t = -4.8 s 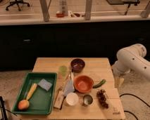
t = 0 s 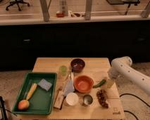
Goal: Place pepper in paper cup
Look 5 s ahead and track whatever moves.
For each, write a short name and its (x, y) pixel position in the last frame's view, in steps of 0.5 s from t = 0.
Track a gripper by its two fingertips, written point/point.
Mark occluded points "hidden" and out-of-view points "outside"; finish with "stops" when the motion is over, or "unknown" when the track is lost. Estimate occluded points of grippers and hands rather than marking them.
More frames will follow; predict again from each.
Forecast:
green chili pepper: (100, 84) (99, 84) (99, 84) (99, 84) (98, 83) (97, 83) (96, 82) (95, 82) (94, 81) (93, 81) (92, 81)
robot's right gripper: (109, 88)/(108, 74) (106, 88)/(104, 74) (104, 89)/(100, 77) (101, 86)/(99, 82) (101, 83)/(100, 82) (103, 80)/(102, 79) (105, 77)/(104, 77) (103, 76)/(103, 75) (102, 76)/(101, 75) (99, 78)/(99, 77) (97, 79)/(96, 78)

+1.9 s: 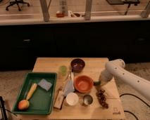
green chili pepper: (98, 83) (97, 83) (96, 82) (95, 82) (94, 82) (93, 81) (92, 81) (91, 81) (89, 83) (87, 85) (84, 86)
robot's right gripper: (101, 83)/(100, 82) (102, 81)/(102, 80) (105, 78)/(104, 77) (104, 76)/(104, 75) (102, 76)/(101, 75) (100, 77)/(99, 76) (97, 79)/(97, 78) (95, 81)/(94, 80) (90, 82)/(89, 81) (87, 84)/(86, 83) (84, 86)/(83, 85)

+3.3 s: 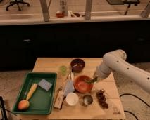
green chili pepper: (91, 81) (89, 82) (87, 84) (85, 86) (83, 87) (81, 89) (79, 91) (77, 92) (75, 94) (73, 96) (71, 97)
robot's right gripper: (96, 80)/(95, 79) (92, 82)/(91, 81) (88, 83)/(87, 82) (85, 85)/(84, 84) (83, 87)/(82, 86) (81, 89)/(80, 88) (79, 91)/(78, 90) (76, 93)/(75, 93) (74, 95)/(73, 94) (73, 97)/(72, 96) (73, 98)/(72, 97)

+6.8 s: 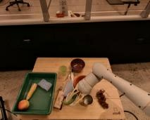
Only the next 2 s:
robot's right gripper: (74, 102)/(70, 98) (73, 101)/(72, 100) (71, 102)/(71, 101) (72, 102)/(70, 101) (75, 105)/(67, 95)

